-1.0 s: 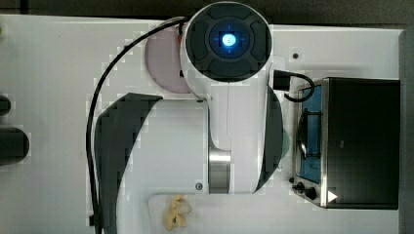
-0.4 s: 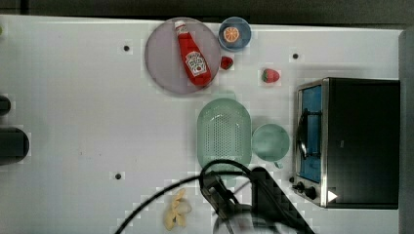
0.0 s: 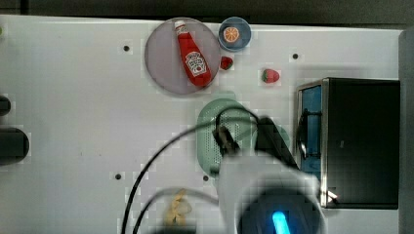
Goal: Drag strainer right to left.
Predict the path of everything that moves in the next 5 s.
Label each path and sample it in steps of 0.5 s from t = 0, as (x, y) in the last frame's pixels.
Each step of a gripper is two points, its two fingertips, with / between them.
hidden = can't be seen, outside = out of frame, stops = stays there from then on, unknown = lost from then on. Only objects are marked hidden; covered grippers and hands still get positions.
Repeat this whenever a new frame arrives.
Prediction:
green oval strainer: (224, 138) (224, 138) (224, 138) (210, 139) (202, 141) (188, 139) (158, 138) (138, 141) (120, 141) (103, 141) (88, 141)
gripper: (245, 181)/(224, 143) (225, 174)/(215, 146) (214, 149)/(209, 122) (197, 154)/(193, 129) (190, 155)/(188, 129) (174, 152)/(172, 127) (137, 154)/(135, 128) (119, 159)/(118, 133) (100, 152)/(102, 126) (88, 151)/(90, 125) (74, 151)/(76, 125)

